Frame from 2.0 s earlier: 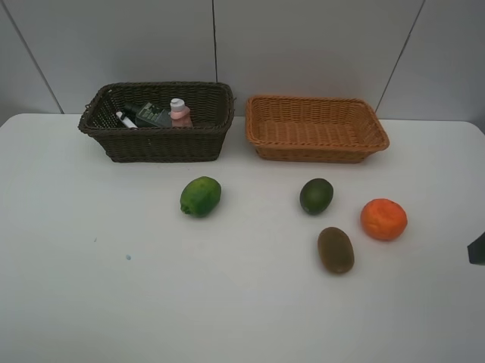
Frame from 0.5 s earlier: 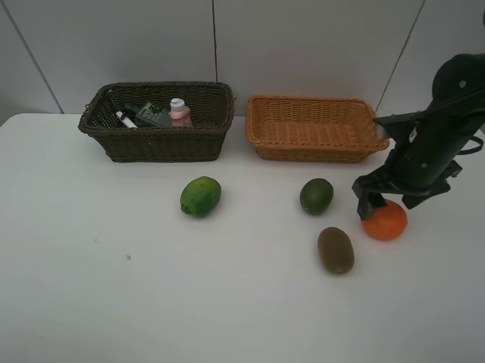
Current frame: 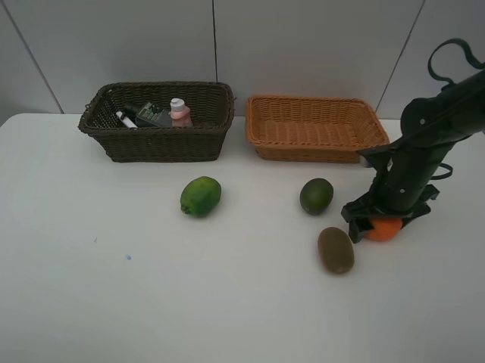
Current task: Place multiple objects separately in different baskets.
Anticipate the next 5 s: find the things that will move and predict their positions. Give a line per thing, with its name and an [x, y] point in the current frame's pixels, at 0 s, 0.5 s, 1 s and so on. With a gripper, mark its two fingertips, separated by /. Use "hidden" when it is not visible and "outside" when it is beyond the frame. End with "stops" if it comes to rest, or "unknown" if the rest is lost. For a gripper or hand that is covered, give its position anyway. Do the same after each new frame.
orange: [382, 221] [380, 222] [392, 208] [359, 145] [335, 119] [321, 127] stops
black robot gripper: [355, 241]/[399, 226] [355, 241]/[397, 226] [365, 228]/[410, 213] [335, 161]/[374, 151] [317, 129]/[352, 120] [313, 134]/[347, 125] [333, 105]/[375, 101] [372, 192]/[424, 181] [333, 232]/[387, 230] [316, 250]/[366, 244] [307, 257]/[355, 250]

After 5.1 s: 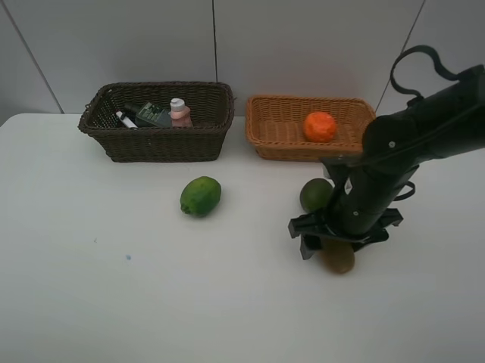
brown kiwi: [336, 250] [334, 251] [337, 250] [354, 246] [382, 144] [367, 97] [356, 122] [353, 136] [353, 138] hidden [353, 138]
black robot gripper: [305, 259]/[353, 250] [305, 263]/[349, 254] [315, 265]/[354, 253] [331, 263]/[372, 249] [357, 157]/[401, 146] [348, 106]/[383, 102] [345, 117]/[383, 117] [354, 98]/[397, 102] [361, 149]/[409, 154] [297, 168]/[347, 175] [296, 189]/[344, 195]

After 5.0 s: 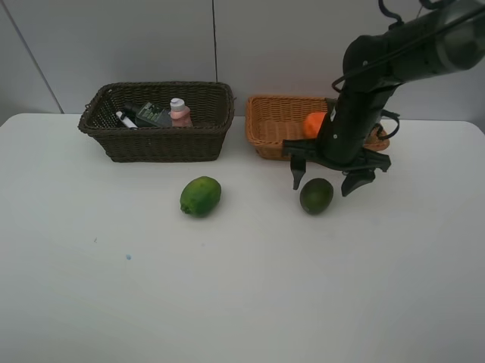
small dark green avocado: [316, 196] [316, 196] [316, 197] [317, 200] [338, 155] [336, 98] [350, 117] [349, 122] stops
black robot gripper: [296, 189]/[344, 195] [289, 198]/[335, 204] [289, 205]/[332, 212] [295, 209]/[332, 214] [316, 168]/[354, 167] [315, 109]/[350, 106] [335, 102]/[373, 102] [327, 105]/[369, 105] [284, 110]/[329, 108] [211, 152]/[257, 135] [192, 195]/[234, 168]

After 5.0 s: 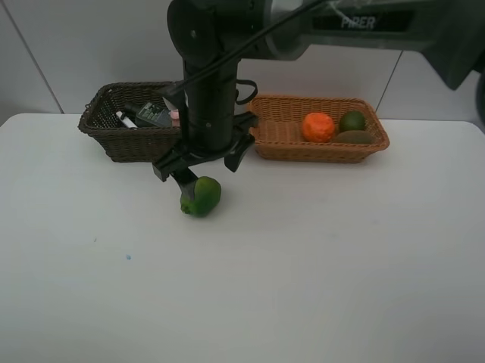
large green lime: [201, 197] [201, 197] [201, 197] [201, 197] [201, 197] [201, 197] [202, 199] [208, 205] [224, 195] [274, 143] [311, 107]
black robot gripper: [191, 199]/[232, 171] [206, 172]/[256, 169] [203, 154]/[247, 173] [197, 170]/[240, 190] [194, 175]/[236, 195] [193, 178]/[233, 199] [195, 186]/[232, 205] [200, 193]/[230, 210] [214, 183]/[245, 197] [261, 133]/[294, 141] [297, 91]/[331, 96]

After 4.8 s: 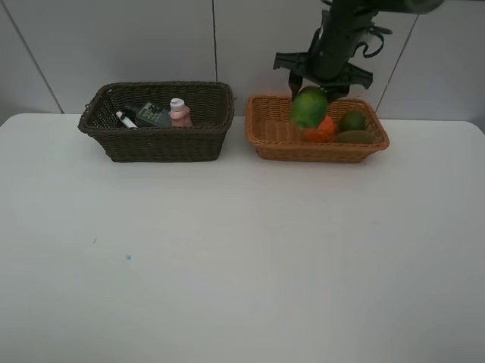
large green lime: [308, 107] [315, 107] [275, 125] [284, 129] [289, 130] stops
black robot gripper: [293, 99]/[328, 102] [303, 76]/[339, 83] [311, 92]/[353, 95] [359, 110]/[406, 108] [416, 107]/[474, 107] outside outside outside outside outside outside

